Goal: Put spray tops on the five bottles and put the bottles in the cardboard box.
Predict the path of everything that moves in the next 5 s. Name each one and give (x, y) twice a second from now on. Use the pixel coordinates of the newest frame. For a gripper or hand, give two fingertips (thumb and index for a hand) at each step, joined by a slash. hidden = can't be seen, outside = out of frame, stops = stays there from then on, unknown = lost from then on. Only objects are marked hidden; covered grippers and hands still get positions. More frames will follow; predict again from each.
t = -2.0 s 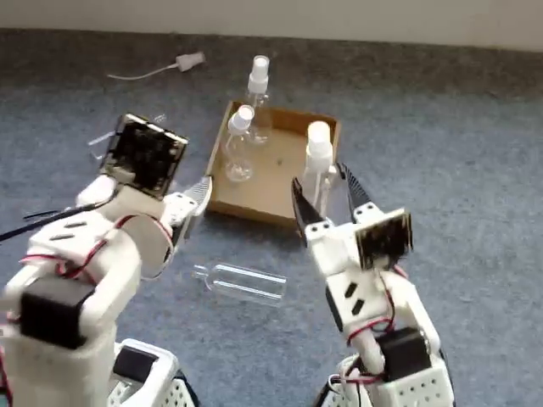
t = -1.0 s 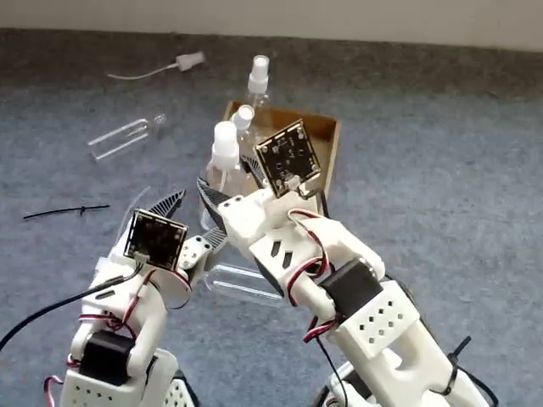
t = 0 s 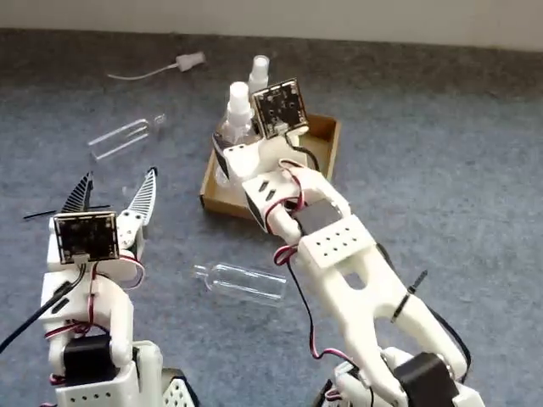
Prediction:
clear bottle with white spray top: (233, 137) (227, 146) (228, 150) (229, 160) (229, 165) (229, 167) (228, 169) (229, 168) (232, 175) stops
right gripper: (214, 137)/(254, 123) (209, 145)/(247, 130) (208, 147)/(247, 134) (210, 159)/(249, 145) (211, 164)/(249, 151) (211, 165)/(249, 152) (208, 168)/(247, 154) (210, 167)/(248, 154) (210, 166)/(257, 154) (216, 181)/(263, 165) (220, 184)/(266, 168)

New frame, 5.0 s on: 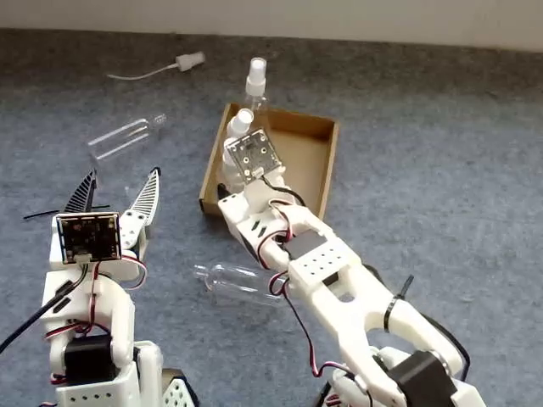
left gripper: (95, 170)/(159, 168) (94, 175)/(156, 172) (93, 180)/(154, 177) (92, 186)/(151, 181) (95, 249)/(155, 243) (102, 291)/(162, 287) stops
right gripper: (220, 184)/(266, 168) (247, 196)/(281, 184) (275, 207)/(296, 201) (302, 219)/(311, 217) (323, 250)/(332, 248) (333, 290)/(343, 288) stops

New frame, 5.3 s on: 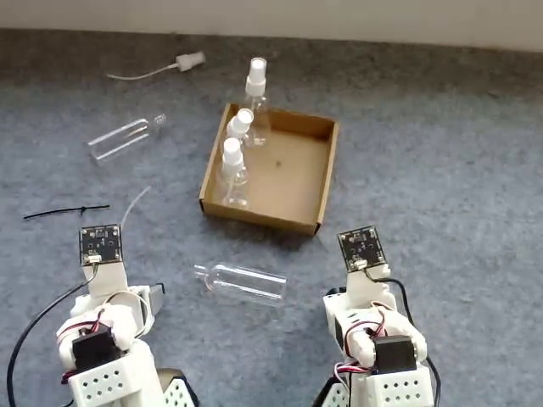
white spray top with tube: (174, 65) (174, 65) (156, 90) (181, 205) (197, 276) stops
human hand: outside (190, 61)/(174, 30) (161, 98)/(149, 88) (161, 165)/(149, 150) outside outside outside outside outside outside outside

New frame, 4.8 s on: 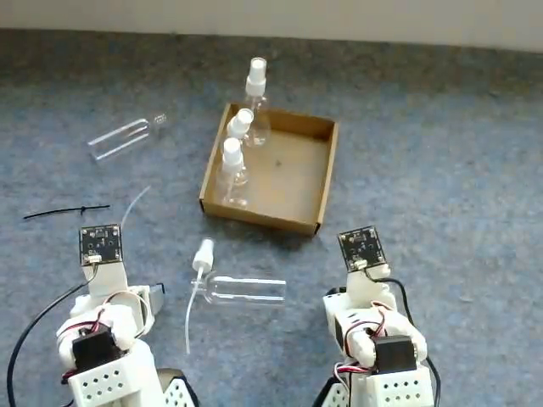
right gripper: (333, 290)/(343, 288) (333, 290)/(343, 288) (333, 290)/(343, 288) (333, 290)/(343, 288) (333, 290)/(343, 288) (333, 290)/(343, 288) (333, 290)/(343, 288) (333, 290)/(343, 288) (333, 290)/(343, 288) (334, 272)/(344, 270) (321, 261)/(331, 253)

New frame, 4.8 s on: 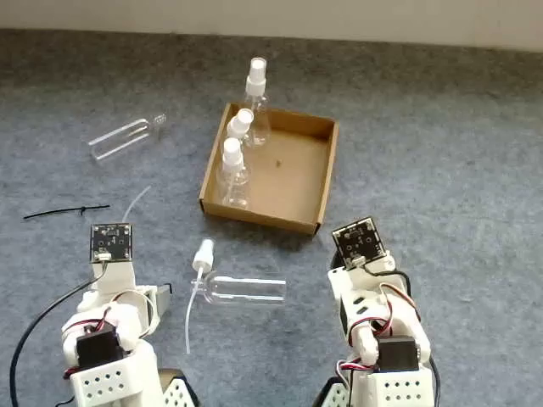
white spray top with tube: (199, 276) (198, 276) (197, 276) (197, 276) (202, 273) (205, 272) (208, 273) stops
clear plastic bottle: (242, 290) (242, 290) (242, 290) (242, 290) (243, 290) (252, 288) (267, 286) (281, 283) (342, 267) (394, 258) (397, 259)
left gripper: (107, 288)/(171, 287) (86, 290)/(148, 285) (65, 291)/(125, 284) (44, 293)/(102, 283) (31, 264)/(98, 261) (20, 241)/(88, 243) (12, 221)/(74, 227) (3, 201)/(61, 212) (16, 199)/(73, 213) (79, 227)/(140, 245) (85, 237)/(146, 253)
right gripper: (336, 254)/(345, 251) (299, 271)/(309, 256) (261, 289)/(273, 261) (224, 306)/(237, 265) (227, 305)/(237, 271) (235, 300)/(247, 271) (246, 294)/(264, 267) (257, 288)/(280, 263) (316, 252)/(347, 237) (376, 234)/(410, 228) (375, 240)/(409, 233)

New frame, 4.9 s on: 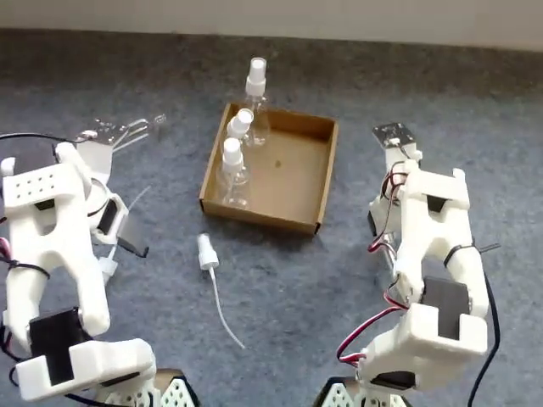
clear plastic bottle: (396, 259) (400, 261) (402, 263) (406, 249) (411, 239) (410, 238) (389, 248) (406, 215) (371, 222) (342, 228) (340, 232)
left gripper: (85, 237)/(146, 253) (85, 237)/(146, 253) (85, 237)/(146, 254) (85, 237)/(146, 254) (85, 237)/(146, 254) (85, 237)/(146, 254) (85, 237)/(146, 254) (72, 248)/(132, 260) (72, 261)/(130, 270) (75, 272)/(128, 276) (89, 273)/(129, 266)
right gripper: (375, 239)/(409, 232) (375, 244)/(409, 236) (375, 248)/(409, 238) (381, 232)/(414, 220) (383, 231)/(416, 216) (374, 237)/(409, 220) (366, 232)/(400, 220) (384, 213)/(420, 200) (351, 228)/(387, 213) (324, 242)/(360, 224) (321, 247)/(357, 228)

